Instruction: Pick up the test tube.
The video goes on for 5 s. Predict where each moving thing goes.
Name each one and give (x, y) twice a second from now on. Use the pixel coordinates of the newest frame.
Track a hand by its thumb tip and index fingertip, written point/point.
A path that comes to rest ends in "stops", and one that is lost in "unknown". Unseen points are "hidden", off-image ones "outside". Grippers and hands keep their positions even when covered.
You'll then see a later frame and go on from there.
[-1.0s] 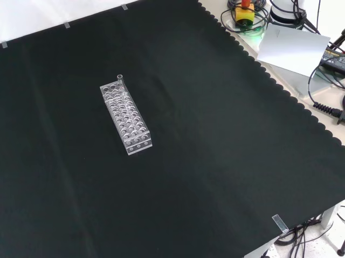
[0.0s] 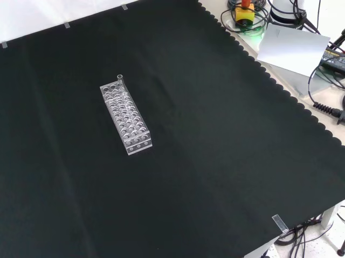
five-fingered robot hand: outside outside (163, 13)/(112, 2) (148, 33)/(100, 24) (140, 49)/(98, 44) (137, 64)/(98, 61) (138, 71)/(101, 71) (140, 76)/(105, 79) (142, 81)/(108, 87) (139, 82)/(112, 85) (137, 83)/(116, 84)

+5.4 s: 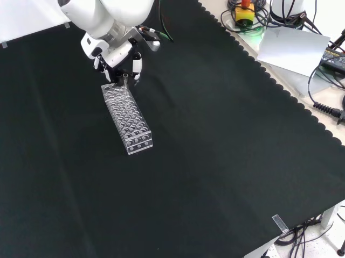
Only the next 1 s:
five-fingered robot hand: (135, 84)/(119, 83) (133, 82)/(119, 80) (132, 80)/(119, 76)

